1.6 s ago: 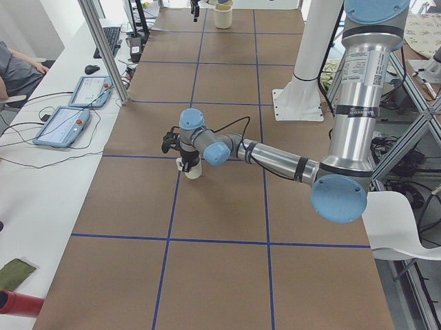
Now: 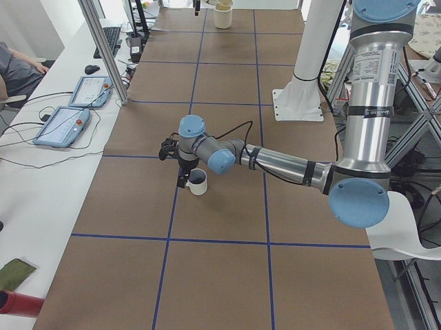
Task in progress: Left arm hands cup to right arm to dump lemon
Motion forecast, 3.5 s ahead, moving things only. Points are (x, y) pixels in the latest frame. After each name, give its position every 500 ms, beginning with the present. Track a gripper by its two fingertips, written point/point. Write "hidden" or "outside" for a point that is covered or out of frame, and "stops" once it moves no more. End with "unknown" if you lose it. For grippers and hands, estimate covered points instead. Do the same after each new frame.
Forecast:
robot's left gripper: (183, 186)/(190, 170) (171, 204)/(182, 185) (183, 235)/(192, 212) (193, 237)/(199, 213) (195, 234)/(202, 210) (196, 231)/(202, 207) stops
robot's right gripper: (196, 15)/(194, 8) (198, 3)/outside outside (212, 2)/outside (215, 4)/outside stops

